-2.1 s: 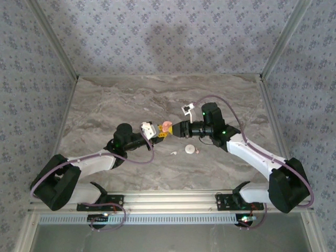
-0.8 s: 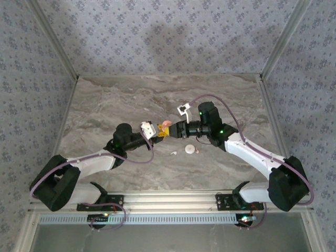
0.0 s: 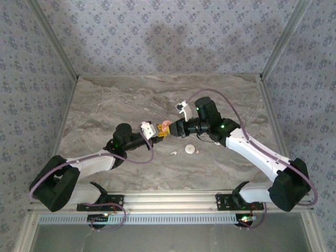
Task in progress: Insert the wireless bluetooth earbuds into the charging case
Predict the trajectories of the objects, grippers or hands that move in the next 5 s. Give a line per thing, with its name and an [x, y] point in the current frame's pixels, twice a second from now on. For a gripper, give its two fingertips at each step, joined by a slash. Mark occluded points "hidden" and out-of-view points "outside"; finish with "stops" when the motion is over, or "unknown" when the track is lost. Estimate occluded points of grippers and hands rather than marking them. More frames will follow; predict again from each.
robot's right gripper: [167, 129]/[169, 128] [166, 129]/[168, 129] [174, 126]/[177, 125] [200, 127]/[203, 127] [210, 138]/[215, 138] [212, 143]/[219, 142] [214, 144]/[222, 142] [215, 140]/[223, 139] [215, 140]/[223, 139] [214, 140]/[223, 138] [211, 138]/[219, 136]

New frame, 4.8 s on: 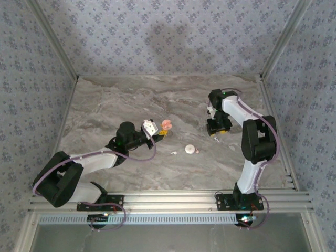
white earbud: [216, 139] [216, 139] [216, 140] [216, 140] [216, 140] [216, 141] [216, 141] [215, 140] [212, 138] [205, 133] [193, 125]
robot's left gripper: [165, 128]/[166, 131] [165, 129]/[166, 131] [165, 129]/[166, 131] [165, 129]/[166, 131] [165, 129]/[166, 131] [165, 129]/[166, 131] [164, 129]/[166, 131] [164, 129]/[166, 131] [165, 127]/[167, 129] [168, 126]/[169, 128] [170, 123]/[171, 125]
robot's right gripper: [213, 135]/[221, 133] [210, 139]/[217, 137] [210, 141]/[217, 140] [213, 137]/[219, 136] [213, 140]/[219, 138] [213, 140]/[218, 138] [213, 140]/[218, 139] [213, 139]/[217, 139] [210, 134]/[213, 134] [205, 131]/[208, 132] [194, 121]/[196, 122]

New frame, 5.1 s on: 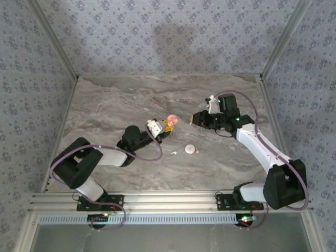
white earbud: [191, 123] [182, 117] [177, 118] [175, 119] [174, 119] [174, 120] [174, 121] [173, 120] stops
robot's right gripper: [191, 120]/[194, 121] [183, 114]/[185, 115] [179, 114]/[181, 115] [176, 117]/[178, 117] [175, 117]/[177, 118] [175, 118]/[177, 118] [175, 118]/[177, 119] [174, 117]/[176, 117] stops

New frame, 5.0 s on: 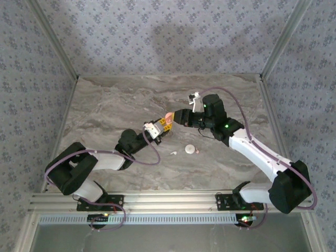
pink charging case: [170, 118] [170, 118] [170, 118] [170, 118] [170, 118] [171, 119] [172, 123] [177, 128] stops
white earbud: [172, 119] [173, 118] [173, 118] [173, 118] [173, 119] [174, 120] [176, 123] [181, 129] stops
robot's left gripper: [169, 121]/[171, 123] [169, 121]/[171, 123] [169, 120]/[170, 122] [169, 121]/[171, 123] [169, 121]/[171, 124] [170, 122]/[171, 124] [171, 125]/[173, 128] [176, 130]/[177, 133] [177, 132]/[177, 135] [174, 131]/[175, 133] [174, 131]/[175, 134]
robot's right gripper: [172, 116]/[175, 117] [172, 116]/[177, 117] [175, 116]/[181, 116] [176, 117]/[183, 117] [175, 119]/[183, 118] [176, 118]/[184, 118] [183, 120]/[191, 117] [188, 126]/[195, 112] [189, 137]/[191, 121] [188, 135]/[193, 125] [181, 133]/[184, 130]

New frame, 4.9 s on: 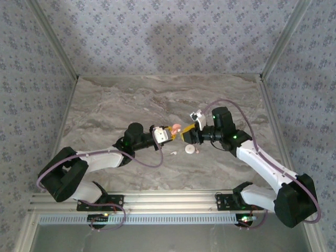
robot's right gripper: [181, 134]/[184, 131] [180, 130]/[183, 128] [178, 129]/[181, 127] [177, 129]/[180, 127] [178, 127]/[180, 126] [181, 127]/[183, 126] [181, 127]/[185, 125] [177, 127]/[181, 126] stops

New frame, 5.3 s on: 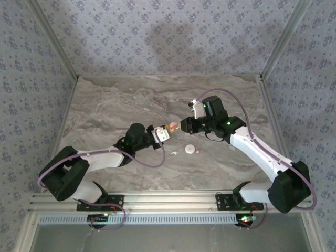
pink charging case: [173, 127] [170, 129] [169, 129] [167, 130] [165, 131] stops
white earbud: [178, 128] [197, 139] [205, 156] stops
pink earbud: [197, 151] [197, 151] [197, 151] [197, 151] [197, 151] [197, 151] hidden [205, 147] stops
robot's left gripper: [170, 129]/[171, 132] [167, 132]/[168, 134] [165, 132]/[167, 134] [164, 133]/[165, 135] [162, 134]/[163, 136] stops
robot's right gripper: [180, 125]/[182, 125] [199, 136]/[201, 136] [206, 152]/[209, 153] [206, 153]/[210, 153] [199, 146]/[206, 145] [197, 150]/[203, 149] [201, 152]/[208, 150] [204, 143]/[212, 142] [198, 150]/[203, 150] [200, 150]/[206, 150] [200, 144]/[207, 144]

